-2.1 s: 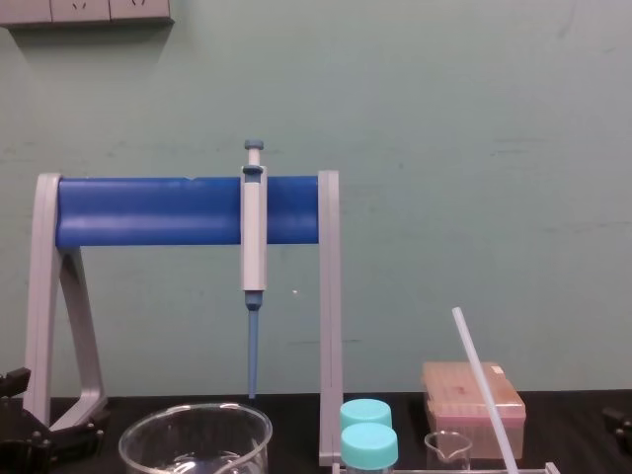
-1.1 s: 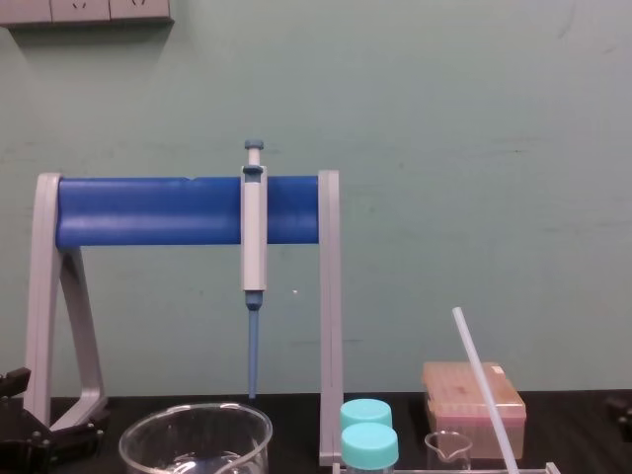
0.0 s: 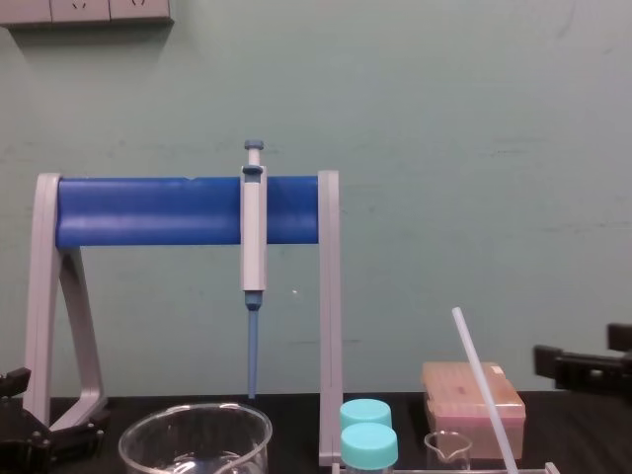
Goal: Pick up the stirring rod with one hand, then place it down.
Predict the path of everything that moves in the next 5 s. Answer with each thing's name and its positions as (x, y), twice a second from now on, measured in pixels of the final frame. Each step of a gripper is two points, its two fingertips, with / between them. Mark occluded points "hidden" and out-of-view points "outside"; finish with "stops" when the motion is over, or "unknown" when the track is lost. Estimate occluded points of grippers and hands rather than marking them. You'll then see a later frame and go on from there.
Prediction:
white stirring rod: (502, 437) (502, 437) (502, 437) (502, 437) (502, 437) (504, 437) (510, 435) (513, 428) (517, 405) (525, 349) (516, 283)
right black gripper: (538, 360)/(611, 337) (477, 372)/(548, 349) (461, 379)/(529, 356) (447, 384)/(512, 363) (439, 386)/(500, 366) (450, 380)/(483, 370) (461, 375)/(473, 370) (465, 365)/(474, 362) (471, 338)/(480, 336) (479, 278)/(489, 276) (473, 211)/(483, 210)

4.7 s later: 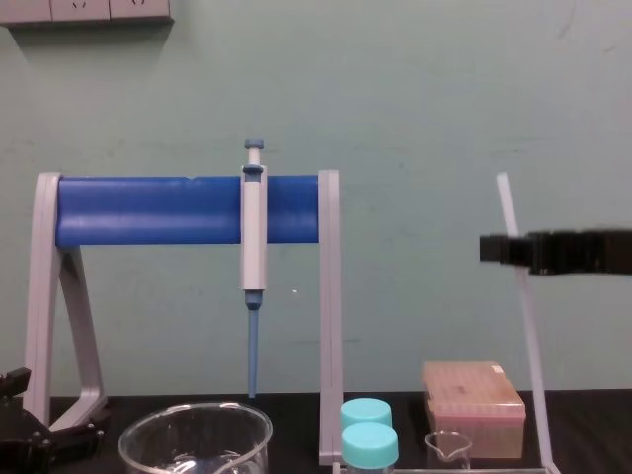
white stirring rod: (528, 321) (508, 258) (485, 255) (487, 256) (487, 256) (488, 256) (489, 256) (492, 254) (495, 251) (531, 248) (550, 276)
right black gripper: (483, 249)/(493, 247) (467, 186)/(477, 185) (444, 184)/(454, 183) (446, 185)/(456, 184) (447, 185)/(457, 184) (447, 185)/(457, 184) (447, 185)/(457, 184) (450, 182)/(460, 181) (453, 179)/(463, 178) (488, 176)/(500, 173) (509, 203)/(521, 199)

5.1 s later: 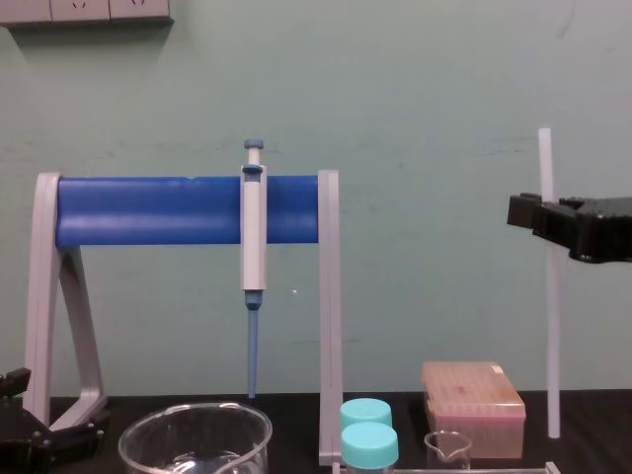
white stirring rod: (552, 283) (535, 304) (523, 330) (522, 365) (526, 403) (513, 420) (502, 434) stops
right black gripper: (512, 210)/(524, 206) (496, 233)/(509, 229) (486, 260)/(498, 255) (485, 296)/(498, 291) (489, 335)/(501, 330) (486, 355)/(504, 347) (476, 353)/(515, 338) (496, 336)/(563, 316) (546, 330)/(621, 315) (547, 355)/(630, 343) (550, 377)/(630, 365)

